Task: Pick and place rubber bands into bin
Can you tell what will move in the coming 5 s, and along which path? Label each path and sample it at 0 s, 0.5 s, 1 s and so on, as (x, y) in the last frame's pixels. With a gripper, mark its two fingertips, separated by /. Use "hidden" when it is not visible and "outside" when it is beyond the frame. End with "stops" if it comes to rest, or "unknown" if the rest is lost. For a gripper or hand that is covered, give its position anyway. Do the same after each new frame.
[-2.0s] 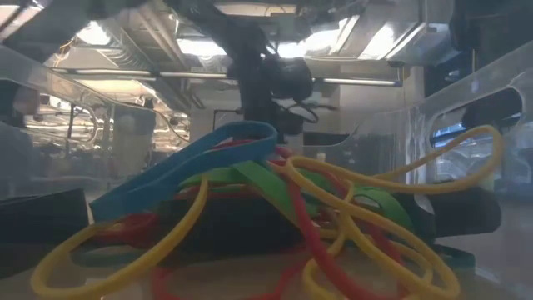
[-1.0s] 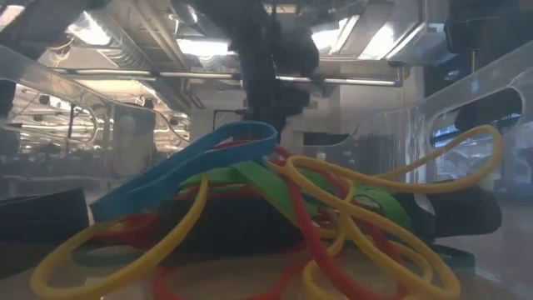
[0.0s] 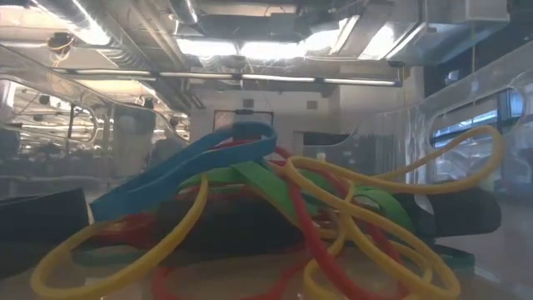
teal rubber band: hidden (237, 117) (171, 168) (190, 177) stops
robot's left gripper: outside outside (148, 170)/(148, 169) (174, 112)/(183, 79) outside (126, 23)/(126, 23) (96, 25)/(96, 25) outside outside outside (186, 21)/(186, 21)

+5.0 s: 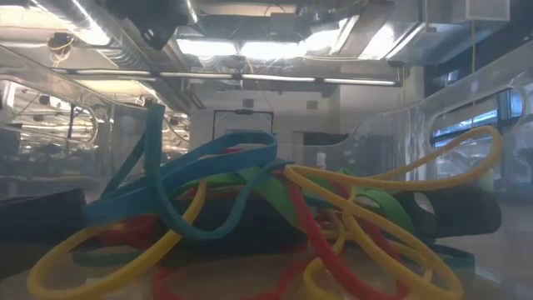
robot's left gripper: (186, 21)/(186, 21) (180, 17)/(180, 17) (176, 34)/(176, 34) (207, 37)/(207, 37) (197, 59)/(197, 59) (162, 63)/(162, 62) (148, 75)/(148, 75) (135, 70)/(135, 70) (132, 66)/(132, 66) (134, 69)/(134, 69) (135, 71)/(135, 71)
robot's right gripper: outside (294, 41)/(325, 73) (366, 23)/(375, 37) (406, 88)/(406, 88) (362, 108)/(362, 109) (336, 131)/(337, 131) (332, 176)/(335, 176) (321, 206)/(329, 206) (346, 177)/(346, 177) (341, 87)/(341, 87) (296, 45)/(296, 45)

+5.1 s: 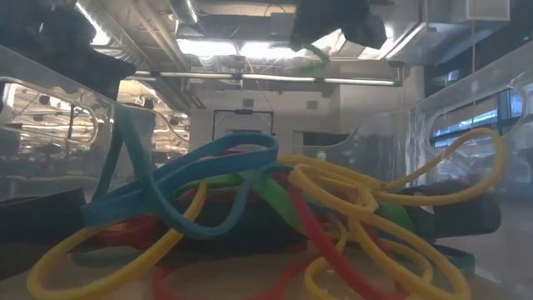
green rubber band: (314, 58) (317, 38) (288, 23) (218, 98) (202, 124) (200, 139) (198, 154) stops
robot's right gripper: (292, 45)/(292, 45) (307, 42)/(307, 42) (282, 16)/(282, 16) (233, 87)/(233, 87) (191, 146)/(201, 152) (194, 49)/(212, 76) (328, 72)/(315, 90) outside (375, 40)/(375, 41) (409, 65)/(409, 65) (444, 36)/(444, 36)

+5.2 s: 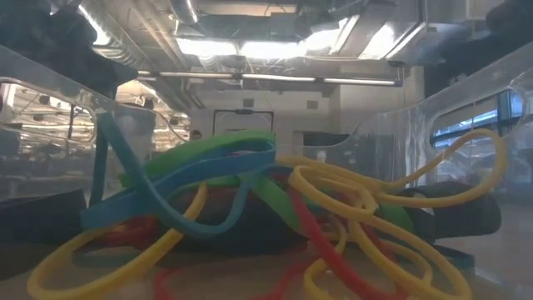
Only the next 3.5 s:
robot's right gripper: (449, 44)/(448, 44) (454, 53)/(453, 53) (455, 52)/(452, 54) (455, 52)/(452, 54) (439, 60)/(437, 62) (429, 67)/(427, 68) stops

